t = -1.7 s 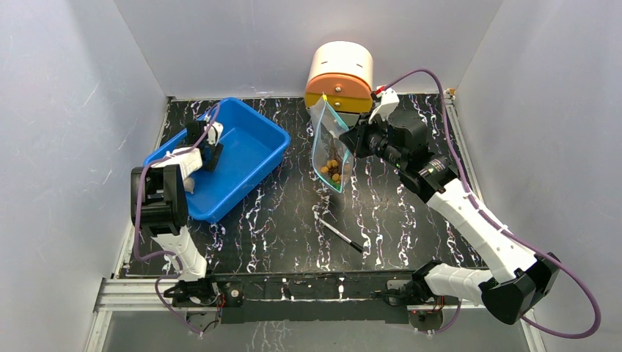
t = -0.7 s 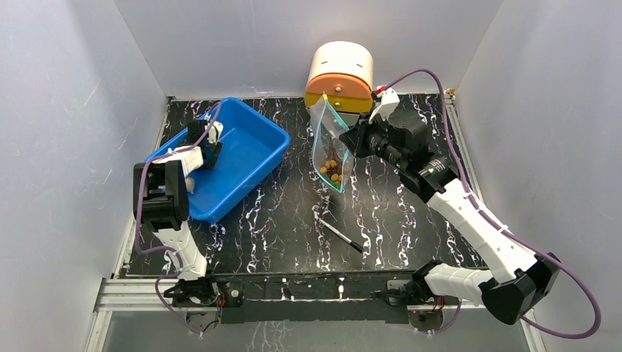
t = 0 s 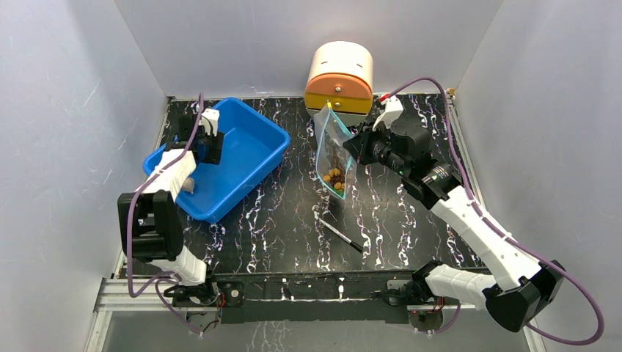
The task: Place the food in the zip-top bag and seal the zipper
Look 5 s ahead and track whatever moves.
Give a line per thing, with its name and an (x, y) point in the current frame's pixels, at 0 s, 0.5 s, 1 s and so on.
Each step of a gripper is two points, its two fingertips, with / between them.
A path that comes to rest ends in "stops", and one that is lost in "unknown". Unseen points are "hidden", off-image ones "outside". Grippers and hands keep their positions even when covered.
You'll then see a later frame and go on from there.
clear zip-top bag: (334, 154) (334, 157) (332, 162) stops
round orange fruit: hidden hidden (263, 137) (305, 150) (321, 157) (320, 159) (318, 160) (322, 173) (327, 183) stops
cluster of small brown fruits: (333, 178) (334, 182) (333, 185) (330, 186) (335, 189) (338, 192) (337, 193) (338, 192) (337, 189) stops
robot's left gripper: (201, 155)/(215, 158) (226, 144)/(238, 143) (269, 140)/(277, 141) (306, 148)/(312, 150) (319, 161)/(327, 164) (316, 161)/(325, 165) (314, 160)/(324, 165) (312, 159)/(324, 164) (299, 146)/(314, 151) (242, 159)/(263, 148) (207, 196)/(216, 174)
robot's right gripper: (344, 143)/(344, 143) (346, 144)/(346, 144) (341, 153)/(341, 153) (336, 152)/(336, 152) (335, 153)/(335, 153) (334, 152)/(334, 152) (334, 152)/(334, 152) (333, 153)/(333, 153) (335, 154)/(335, 154) (339, 152)/(339, 152) (340, 151)/(340, 151)

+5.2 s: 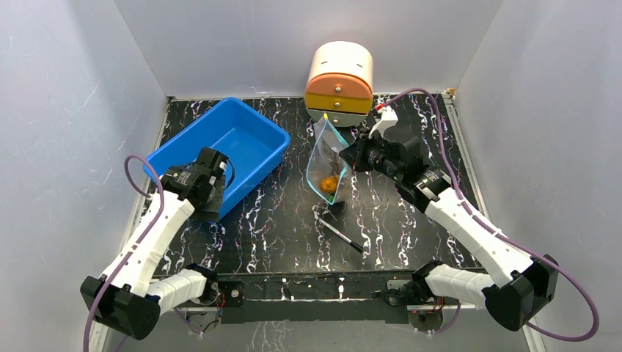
blue plastic bin: (219, 158) (219, 157) (246, 156) (258, 158) stops
white garlic bulb: hidden hidden (223, 156) (229, 152) (230, 148) stops
robot's left gripper: (216, 212)/(220, 190) (220, 211)/(220, 198) (211, 194)/(211, 192) (195, 181)/(196, 180) (181, 169)/(181, 169) (188, 145)/(206, 139) (213, 146)/(228, 145) (226, 141)/(240, 142) (224, 142)/(239, 144) (228, 142)/(237, 143) (229, 144)/(239, 145)

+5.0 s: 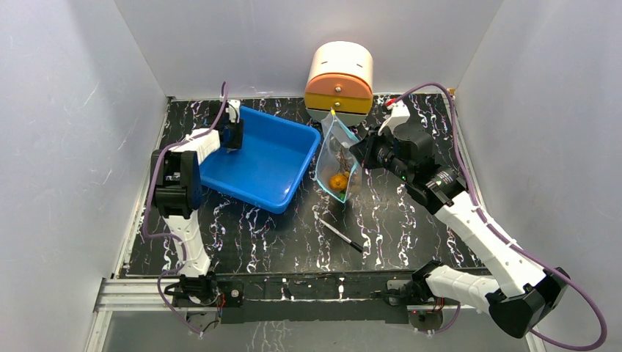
clear zip-top bag: (338, 159) (340, 161) (337, 165) (335, 167) (334, 169) (333, 170) (333, 171) (335, 169) (336, 168) (336, 163) (341, 154)
round orange fruit: (338, 182) (340, 184) (338, 189) (335, 192) (334, 193) (333, 195) (335, 195) (336, 194) (337, 192) (339, 184) (342, 173)
white garlic bulb: (232, 144) hidden (262, 137) (289, 143) (316, 155) (329, 163) (330, 193) (333, 192) (334, 191) (335, 187) (338, 178)
cluster of small brown fruits: (343, 177) (345, 180) (343, 186) (341, 191) (340, 192) (341, 194) (345, 195) (345, 194) (345, 192) (344, 183) (346, 170)
robot's left gripper: (229, 144)/(239, 145) (234, 138)/(244, 138) (252, 135)/(260, 135) (285, 141)/(290, 142) (316, 155)/(320, 158) (324, 158)/(330, 161) (317, 155)/(327, 159) (276, 147)/(292, 145) (235, 192)/(248, 181) (234, 200)/(245, 191) (232, 174)/(233, 173)
robot's right gripper: (351, 148)/(351, 148) (352, 150)/(352, 150) (350, 154)/(350, 154) (346, 156)/(346, 156) (344, 157)/(344, 157) (343, 158)/(343, 158) (343, 160)/(343, 160) (345, 159)/(345, 159) (346, 158)/(346, 158) (346, 157)/(346, 157) (350, 146)/(350, 146)

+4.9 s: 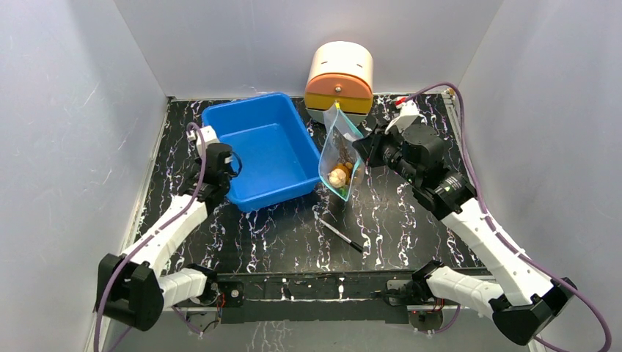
blue plastic bin: (261, 152) (257, 156) (228, 148) (213, 146) stops
clear zip-top bag: (341, 154) (343, 156) (343, 159) (342, 162) (334, 174) (320, 194) (314, 206) (309, 211) (309, 215) (307, 209) (302, 209)
round orange fruit: (341, 173) (344, 175) (345, 178) (344, 182) (339, 195) (325, 214) (323, 221) (316, 227) (316, 230) (309, 226) (304, 224)
white garlic bulb: (337, 178) (340, 180) (340, 183) (339, 187) (336, 200) (327, 221) (325, 228) (319, 232) (319, 236) (320, 227) (319, 222)
cluster of small brown fruits: (346, 170) (349, 172) (349, 175) (347, 179) (343, 191) (331, 210) (326, 216) (318, 219) (319, 223) (316, 216) (305, 220)
green chili pepper: (343, 190) (346, 192) (347, 195) (346, 198) (346, 210) (343, 229) (342, 233) (337, 236) (336, 239) (340, 228) (345, 216)
robot's left gripper: (219, 167)/(221, 166) (205, 163)/(208, 163) (174, 164)/(177, 164) (161, 173)/(173, 169) (188, 135)/(202, 134) (264, 152)/(270, 165) (279, 175)/(280, 192) (283, 190)/(283, 190) (283, 192)/(283, 192) (281, 186)/(281, 186) (280, 188)/(280, 188)
robot's right gripper: (354, 142)/(354, 142) (357, 143)/(357, 143) (358, 145)/(358, 145) (355, 148)/(355, 148) (344, 162)/(344, 162) (326, 181)/(326, 181) (316, 191)/(316, 191) (311, 195)/(311, 195) (309, 198)/(309, 198) (312, 179)/(317, 175) (282, 191)/(285, 181)

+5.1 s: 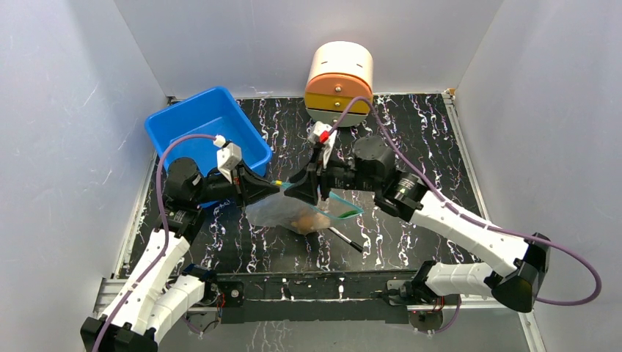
clear zip-top bag: (301, 209) (297, 211) (294, 215) (295, 217) (286, 218) (276, 219) (284, 219) stops
round orange fruit: (303, 224) (299, 225) (297, 228) (293, 230) (285, 234) (276, 237) (284, 238) stops
white garlic bulb: (319, 222) (314, 224) (314, 225) (309, 230) (301, 231) (293, 232) (303, 232) (304, 232) (300, 228) stops
cluster of small brown fruits: (302, 222) (293, 223) (291, 227) (289, 228) (278, 232) (265, 236) (274, 236) (277, 235) stops
green chili pepper: (346, 214) (342, 219) (341, 221) (336, 230) (324, 235) (312, 239) (319, 241) (320, 239) (318, 235) stops
robot's left gripper: (280, 188)/(280, 188) (279, 189)/(279, 189) (278, 194)/(278, 194) (277, 195)/(277, 195) (277, 193)/(277, 193) (276, 190)/(276, 190) (275, 187)/(275, 187) (267, 174)/(272, 188) (270, 182)/(273, 204) (274, 194)/(274, 194) (272, 187)/(272, 187)
robot's right gripper: (285, 190)/(288, 181) (274, 188)/(276, 182) (274, 191)/(274, 190) (278, 193)/(278, 193) (280, 194)/(280, 194) (283, 197)/(283, 196) (291, 202)/(291, 202) (300, 209)/(300, 209) (285, 205)/(285, 205) (281, 208)/(281, 208) (286, 203)/(286, 203)

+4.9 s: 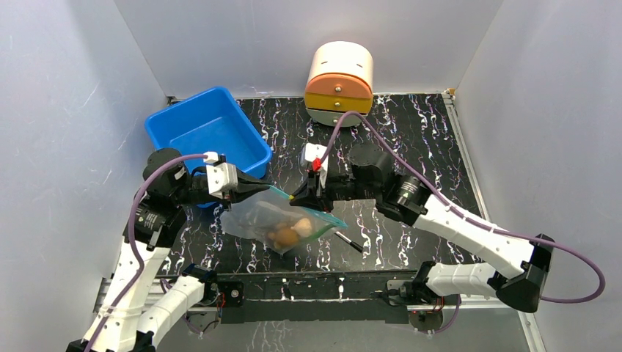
clear zip-top bag: (281, 220) (285, 213) (275, 200) (284, 195) (293, 191) (296, 177) (338, 143) (369, 161) (373, 163) (376, 164) (380, 165)
round orange fruit: (287, 236) (296, 232) (289, 222) (302, 216) (315, 211) (316, 193) (348, 167) (374, 179) hidden hidden hidden
white garlic bulb: (303, 227) (311, 219) (304, 210) (314, 202) (324, 195) (323, 176) (353, 157) hidden hidden hidden hidden
cluster of small brown fruits: (277, 233) (288, 228) (284, 218) (298, 214) (312, 211) (315, 198) (354, 173) (377, 187) hidden hidden hidden
green chili pepper: (319, 232) (323, 226) (312, 220) (321, 212) (332, 205) (330, 187) (357, 174) (380, 191) (378, 192) stops
robot's left gripper: (269, 183)/(269, 183) (263, 177)/(263, 177) (251, 159)/(251, 159) (248, 156)/(248, 156) (250, 156)/(251, 158) (242, 147)/(261, 170) (242, 146)/(264, 171) (238, 144)/(262, 168) (236, 144)/(261, 167) (234, 144)/(260, 167) (237, 148)/(262, 168)
robot's right gripper: (290, 201)/(290, 201) (304, 202)/(304, 202) (324, 201)/(324, 201) (338, 191)/(338, 191) (343, 179)/(344, 178) (336, 148)/(336, 147) (366, 135)/(366, 135) (417, 142)/(418, 142) (417, 138)/(417, 138) (364, 167)/(366, 166) (345, 167)/(364, 162)

